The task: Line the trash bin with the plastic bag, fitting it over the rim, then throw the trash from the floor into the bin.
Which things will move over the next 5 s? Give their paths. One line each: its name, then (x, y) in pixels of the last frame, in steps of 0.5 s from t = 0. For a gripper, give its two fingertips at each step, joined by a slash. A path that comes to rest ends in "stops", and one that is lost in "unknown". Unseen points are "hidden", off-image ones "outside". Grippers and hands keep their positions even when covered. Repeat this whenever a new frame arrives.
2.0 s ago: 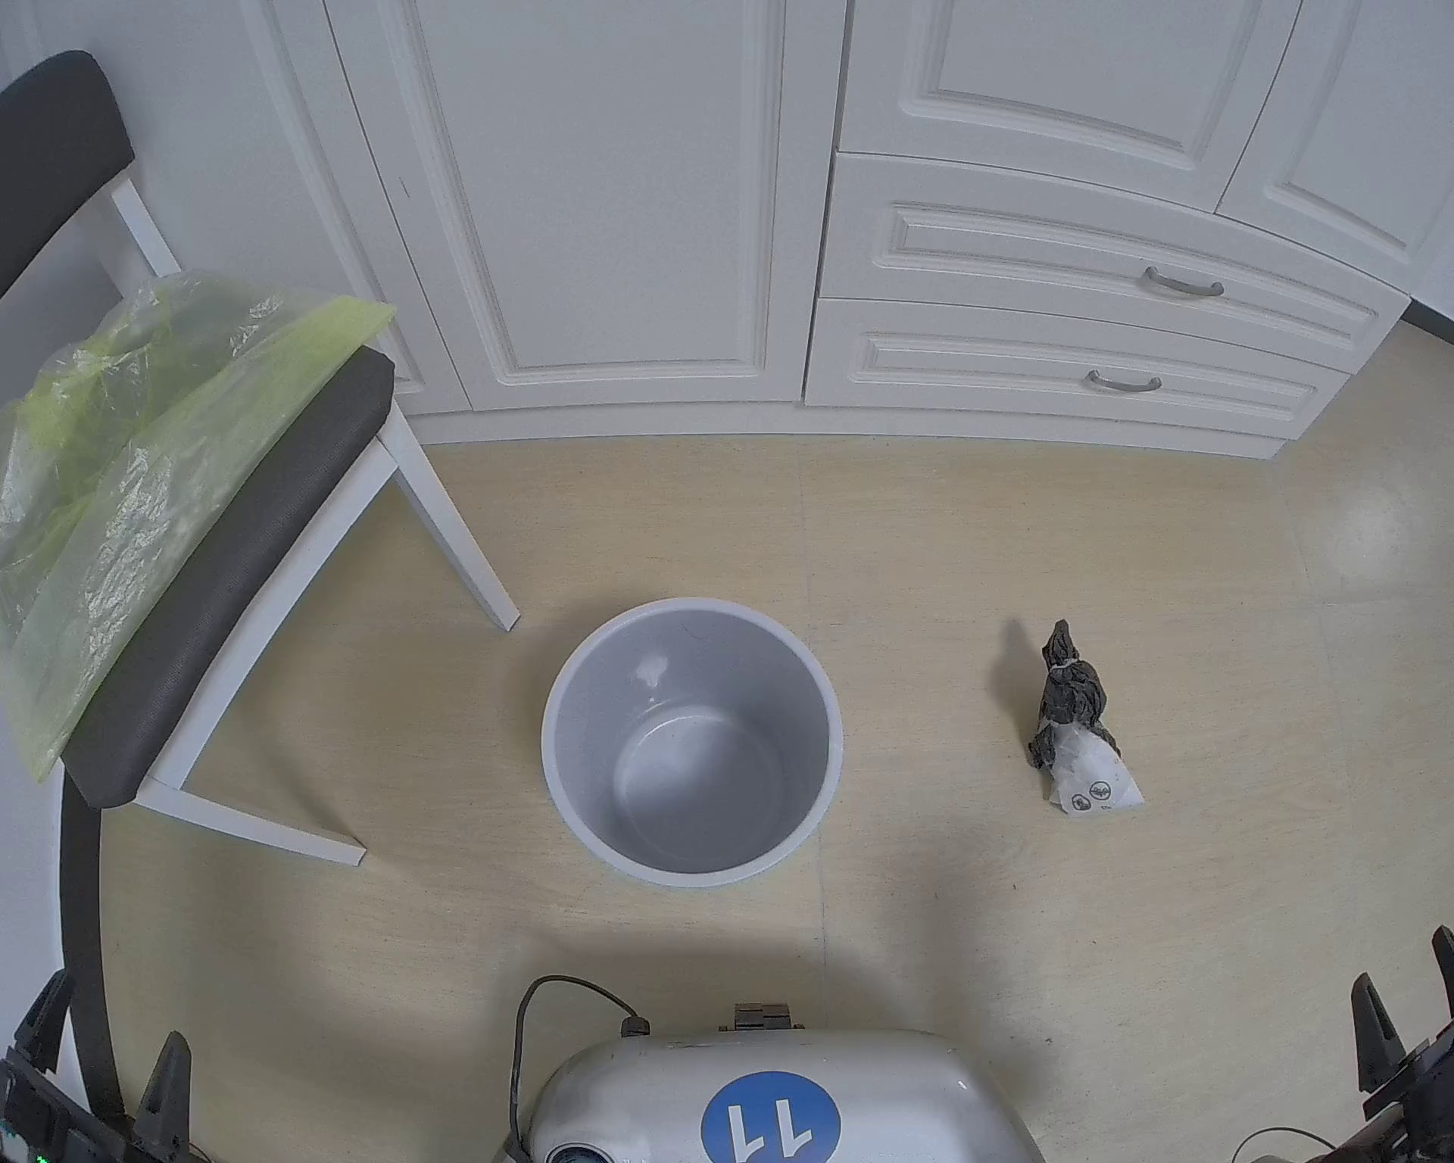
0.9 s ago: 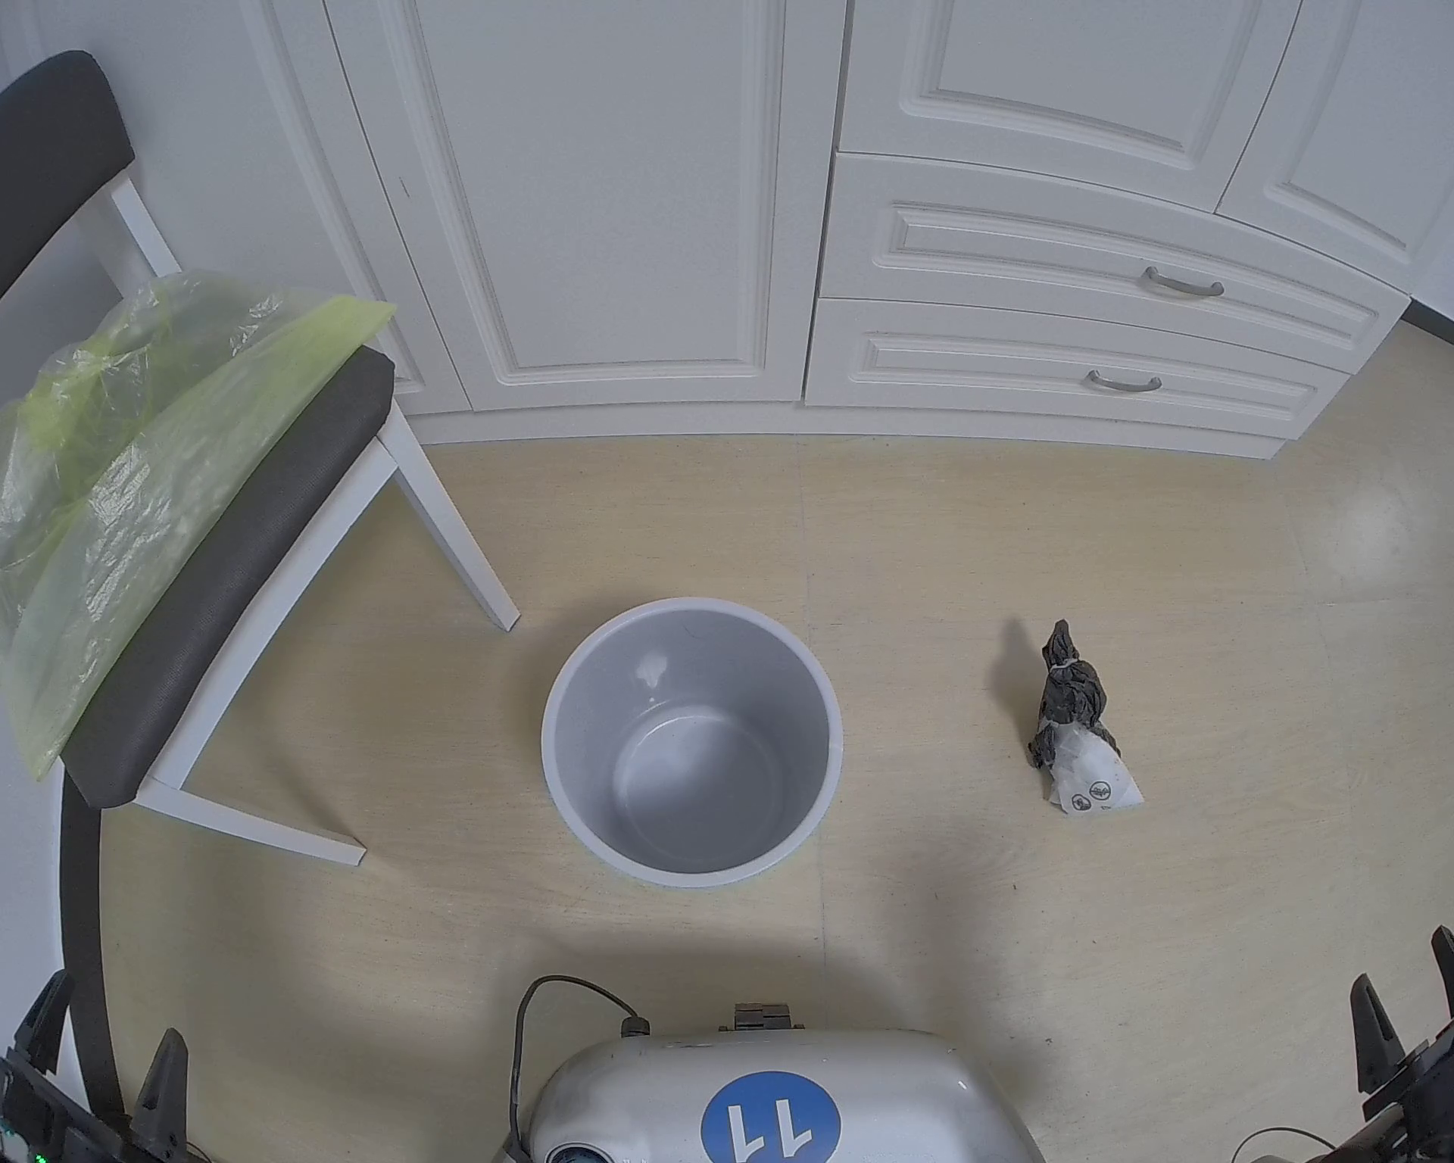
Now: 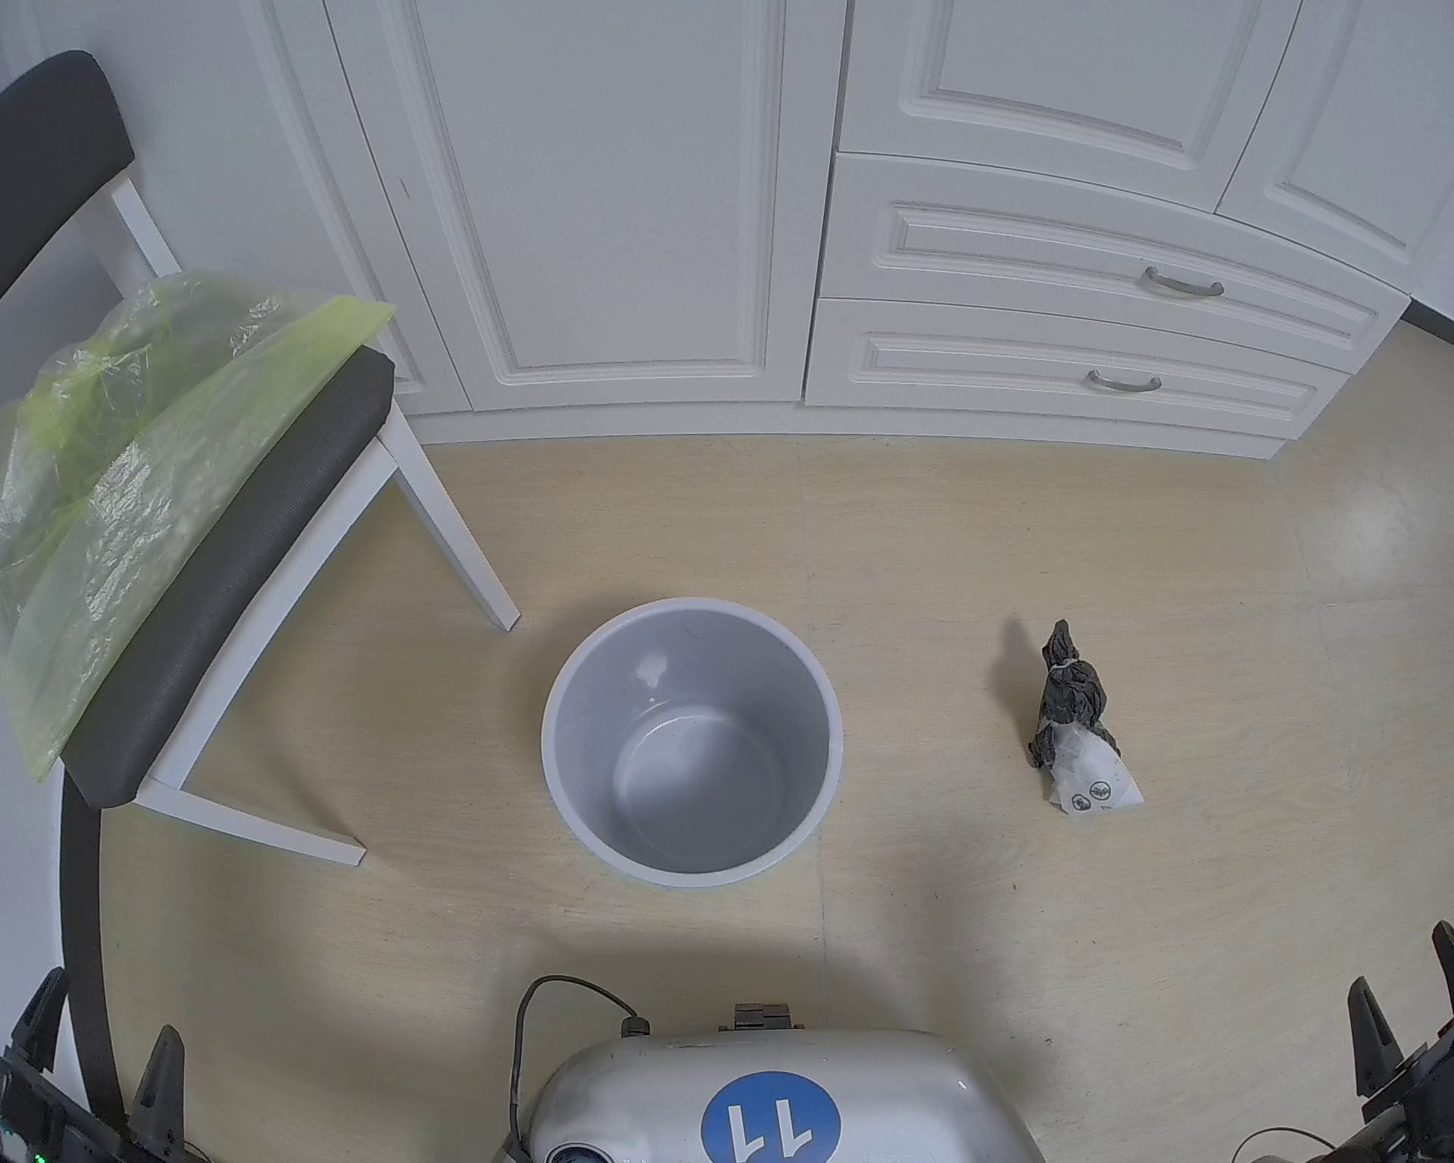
robot's left gripper: (67, 978)/(172, 1033) (8, 925)/(92, 977) outside/(34, 812) outside/(95, 728) (30, 712)/(138, 734) outside/(82, 747) outside/(52, 743) outside/(45, 773) outside/(45, 783) outside/(50, 763) outside/(46, 746)
robot's right gripper: (1355, 987)/(1434, 934) (1429, 939)/outside (1405, 943)/outside (1439, 775)/outside (1396, 664)/outside (1342, 707)/(1409, 680) (1304, 739)/(1369, 695) (1298, 728)/(1365, 693) (1286, 731)/(1355, 698) (1286, 731)/(1354, 697) (1301, 705)/(1364, 674)

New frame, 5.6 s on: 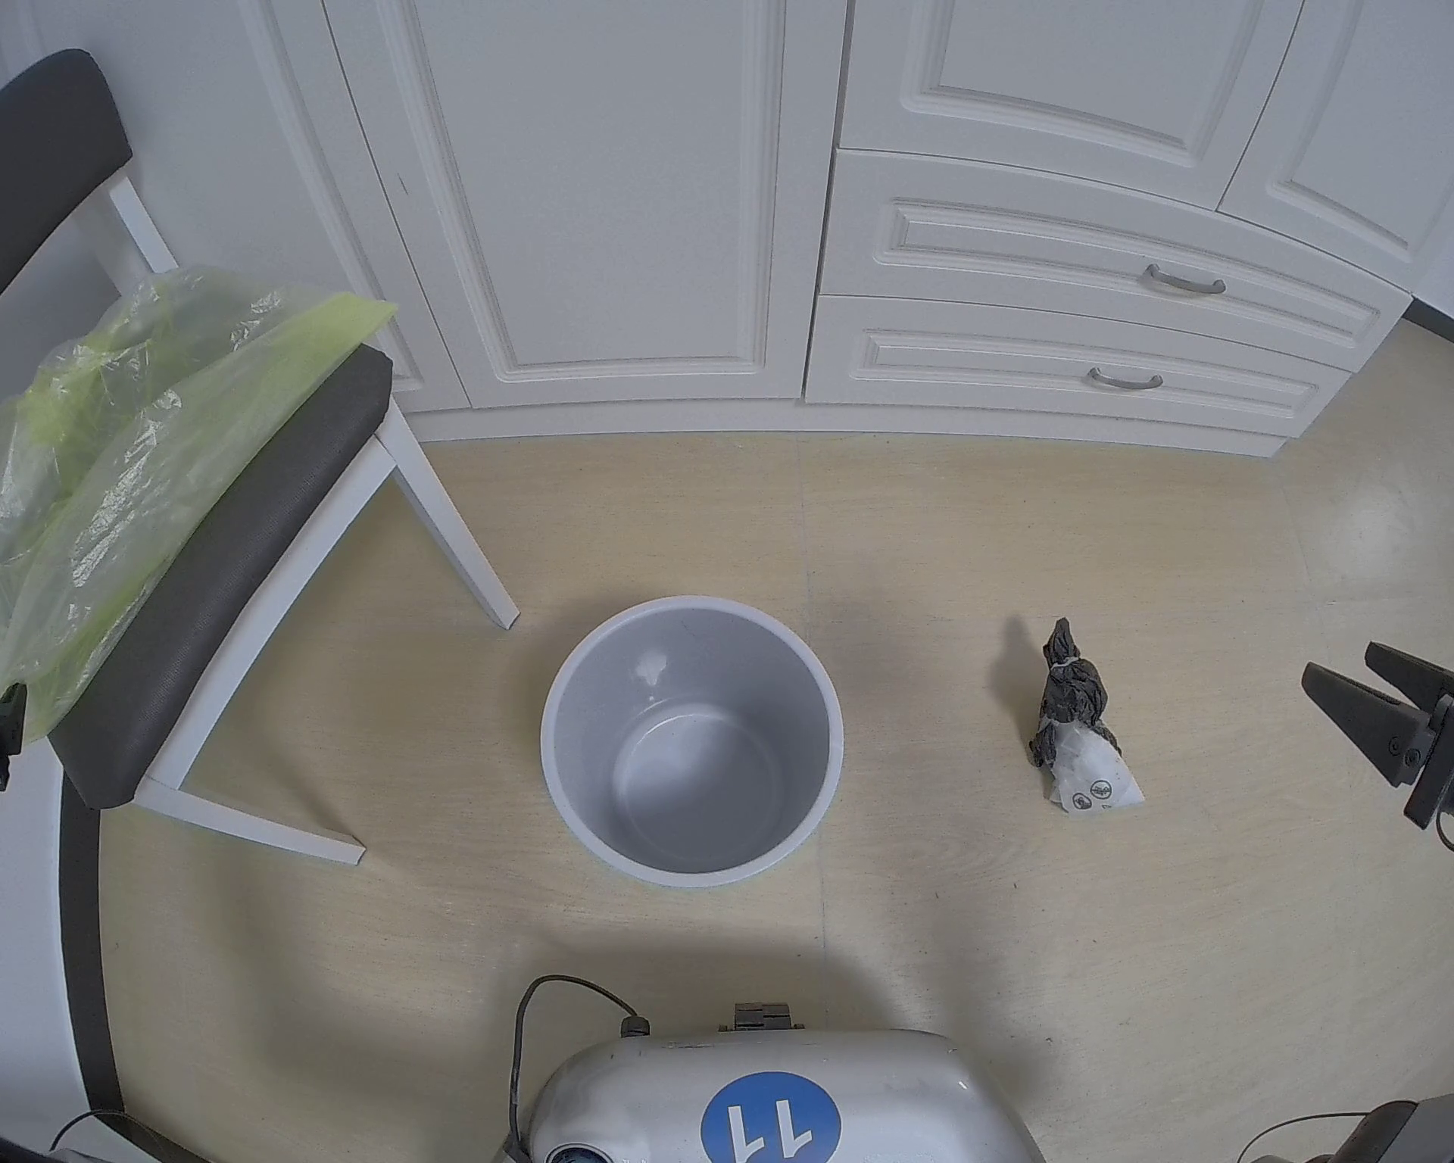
yellow-green plastic bag: (141, 459) (141, 459) (141, 459) (139, 455) (140, 455) (141, 457) (141, 457) (136, 454) (150, 444) (164, 434) (221, 446)
robot's left gripper: outside/(16, 684) outside/(35, 706) outside/(34, 697) outside/(1, 647) outside/(25, 661) outside/(38, 659) outside/(38, 659) (1, 675)/(5, 674) outside/(3, 650) (28, 583)/(33, 582) (102, 556)/(107, 556)
robot's right gripper: (1309, 682)/(1368, 658) (1304, 685)/(1362, 660) (1303, 689)/(1361, 664) (1297, 701)/(1357, 672) (1294, 706)/(1354, 676) (1293, 707)/(1354, 677) (1293, 707)/(1353, 677) (1293, 709)/(1354, 678) (1295, 718)/(1357, 680) (1272, 770)/(1342, 715) (1280, 711)/(1351, 672)

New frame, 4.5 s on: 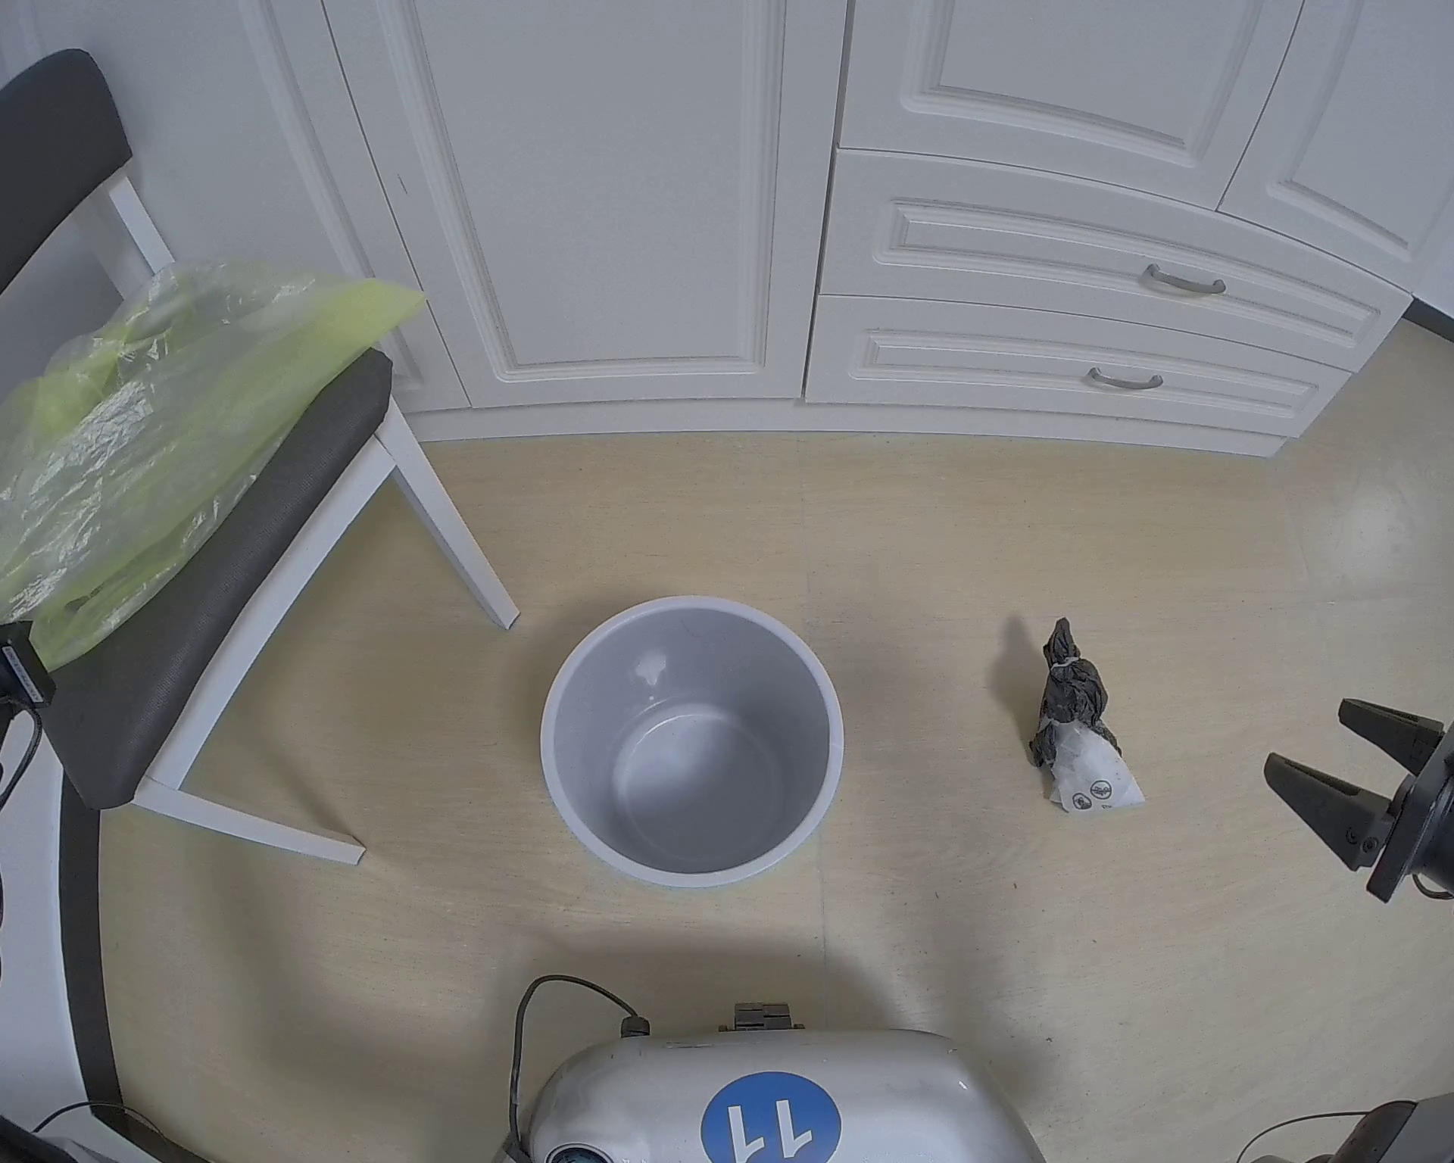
yellow-green plastic bag: (164, 434) (221, 446) (295, 482) (318, 442) (341, 403) (384, 430) (463, 504) (461, 572) (450, 634) (412, 609) (426, 615)
robot's left gripper: (28, 583)/(33, 582) (102, 556)/(107, 556) (132, 522)/(137, 524) (200, 370)/(207, 370) (179, 320)/(185, 319) (200, 307)/(205, 306) (255, 386)/(259, 389) (267, 406)/(271, 410) (284, 439)/(287, 444) (193, 402)/(190, 408) (196, 429)/(193, 436)
robot's right gripper: (1272, 770)/(1342, 715) (1280, 711)/(1351, 672) (1226, 585)/(1305, 563) (1154, 653)/(1238, 611) (1053, 675)/(1153, 620) (922, 614)/(1049, 600) (866, 640)/(1001, 626) (895, 675)/(1031, 644) (911, 694)/(1045, 660) (893, 785)/(1027, 733) (939, 744)/(1068, 695)

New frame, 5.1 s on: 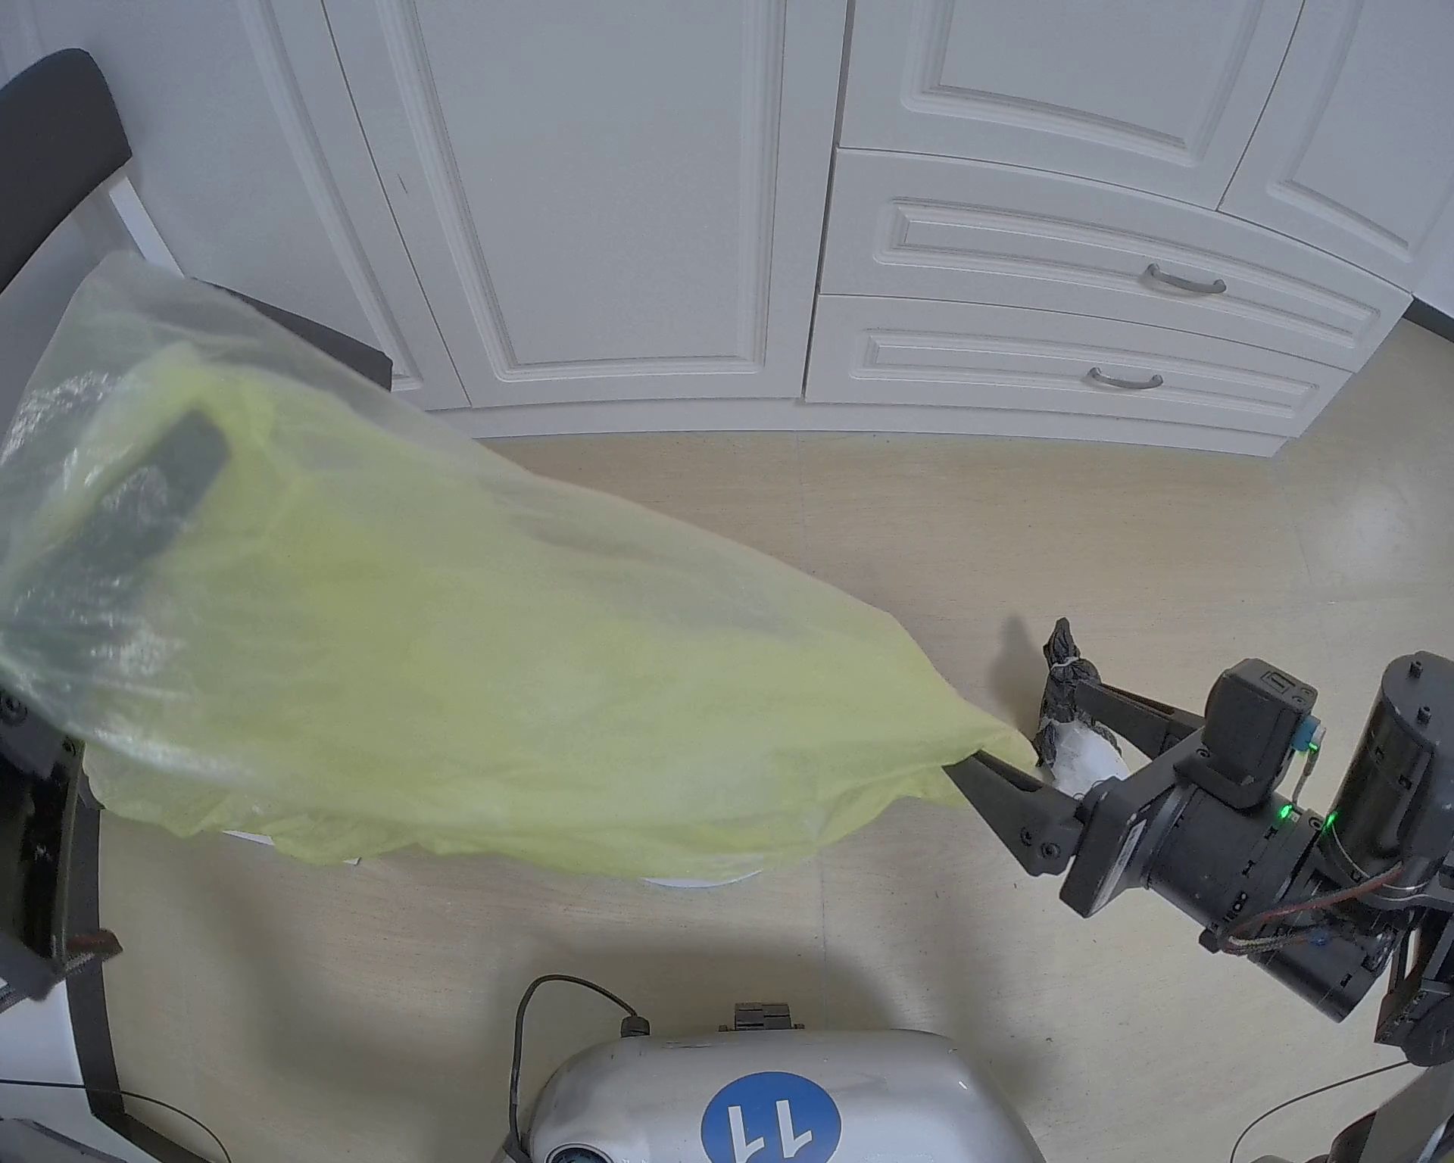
yellow-green plastic bag: (432, 618) (417, 615) (402, 613) (387, 618) (378, 643) (369, 690) (379, 727) (359, 771) (343, 801) (332, 814) (325, 813)
robot's left gripper: (197, 432)/(194, 440) (132, 393)/(126, 399) outside outside outside stops
robot's right gripper: (952, 752)/(1080, 699) (1005, 768)/(1128, 707) (998, 781)/(1119, 716) (923, 764)/(1049, 707) (851, 756)/(977, 708) (830, 783)/(946, 738) (835, 766)/(926, 730) (801, 838)/(902, 779) (782, 886)/(894, 809) (768, 919)/(882, 837) (756, 932)/(873, 850)

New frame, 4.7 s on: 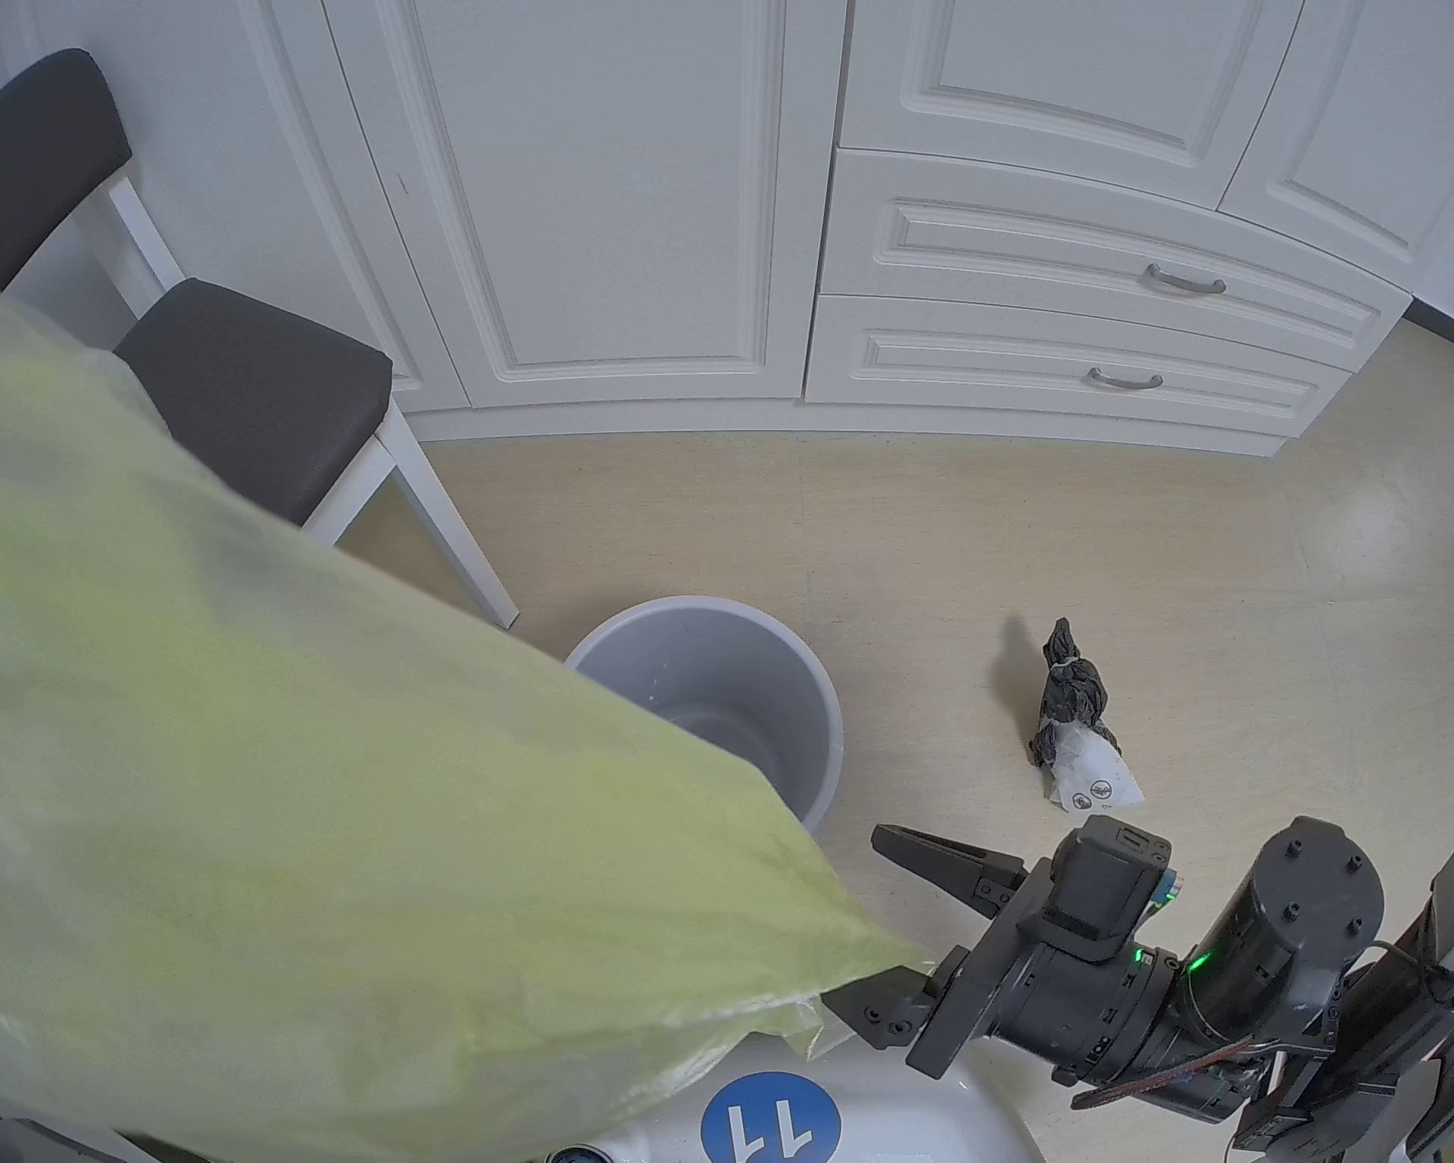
yellow-green plastic bag: (327, 818) (323, 810) (328, 783) (335, 761) (373, 747) (498, 625) (629, 641) (727, 726) (742, 820) (743, 824) (743, 804)
robot's left gripper: outside outside outside outside outside (76, 516)/(56, 527) (356, 512)/(359, 511) (431, 667)/(439, 670) (470, 787)/(477, 792) (456, 790)/(463, 795) (446, 747)/(452, 752)
robot's right gripper: (763, 925)/(878, 844) (749, 931)/(869, 851) (735, 894)/(865, 828) (737, 842)/(869, 788) (814, 800)/(821, 797) (932, 647)/(938, 646) (1019, 622)/(1026, 622) (1076, 707)/(1083, 704) (1077, 816)/(1084, 812) (1119, 834)/(1125, 829) (1140, 836)/(1146, 831)

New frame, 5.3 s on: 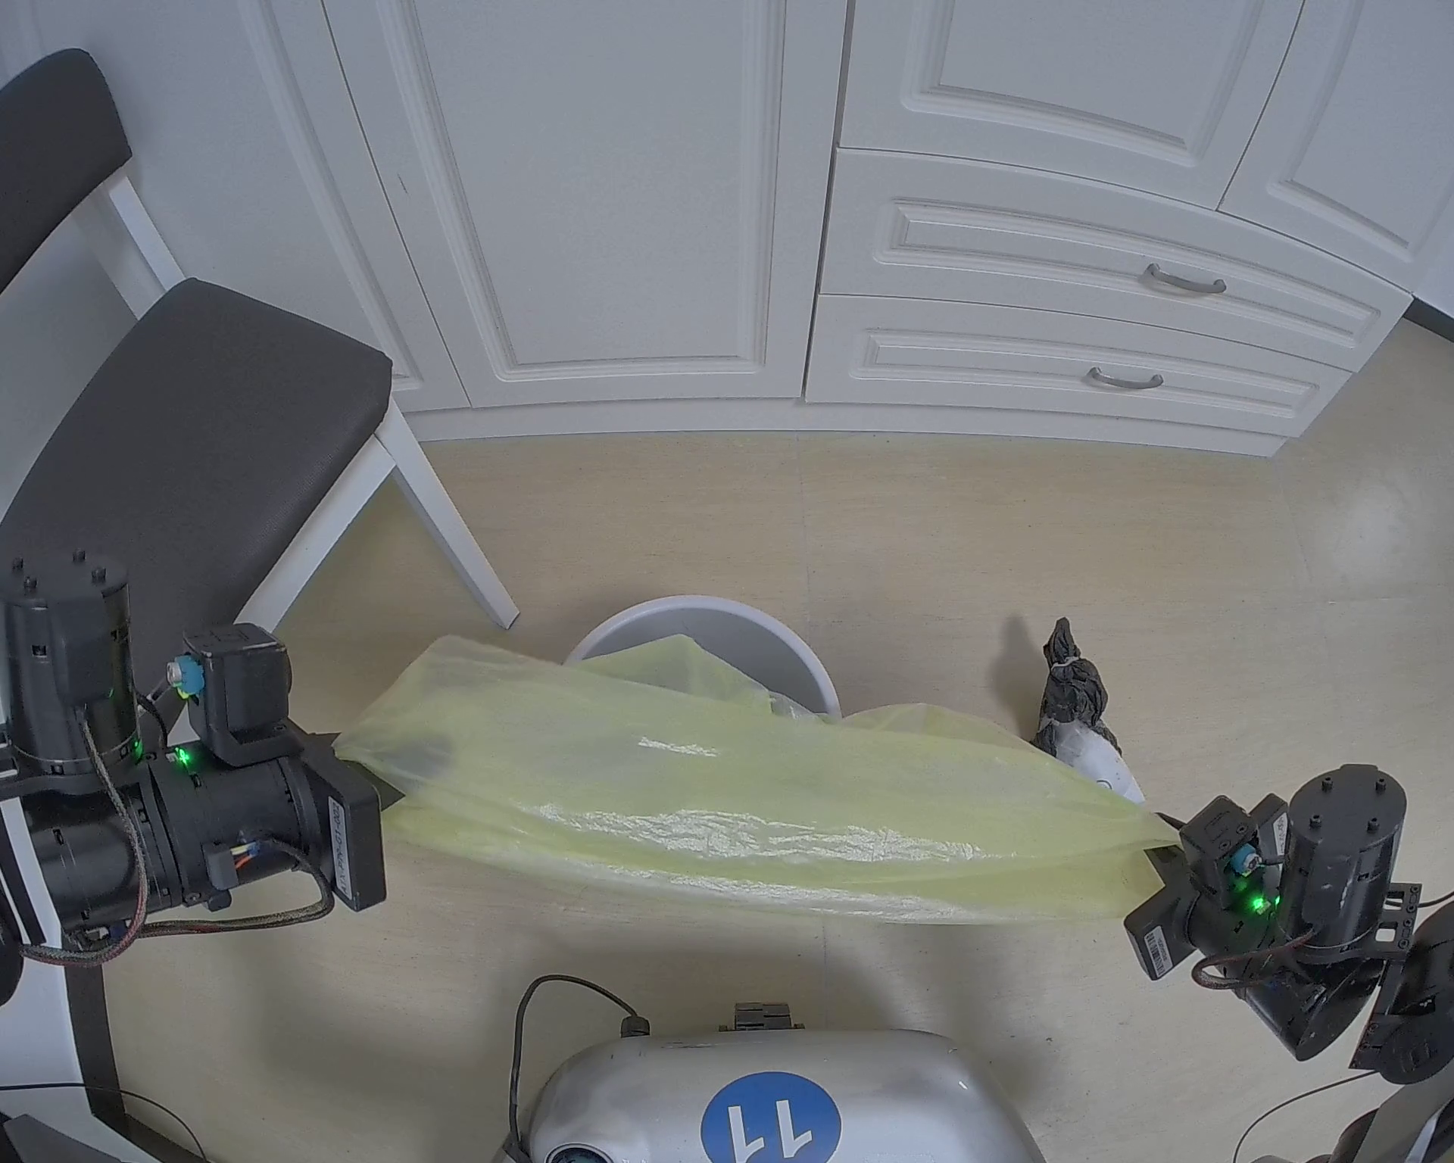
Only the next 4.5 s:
yellow-green plastic bag: (741, 790) (735, 790) (731, 776) (727, 758) (722, 740) (731, 727) (740, 713) (752, 719) (770, 755) (768, 784)
robot's left gripper: (442, 746)/(449, 751) (440, 744)/(447, 748) (457, 780)/(465, 786) (395, 683)/(402, 686) (397, 681)/(404, 685) (412, 642)/(419, 646) (457, 633)/(464, 637) (515, 637)/(521, 643) (631, 738)/(638, 746) (696, 811)/(703, 820)
robot's right gripper: (1146, 832)/(1152, 827) (1144, 825)/(1150, 820) (1109, 783)/(1115, 779) (1117, 737)/(1123, 734) (1126, 773)/(1132, 769) (1125, 775)/(1131, 772) (1105, 751)/(1110, 747) (1081, 755)/(1086, 751) (1006, 738)/(1012, 734) (884, 767)/(891, 764)

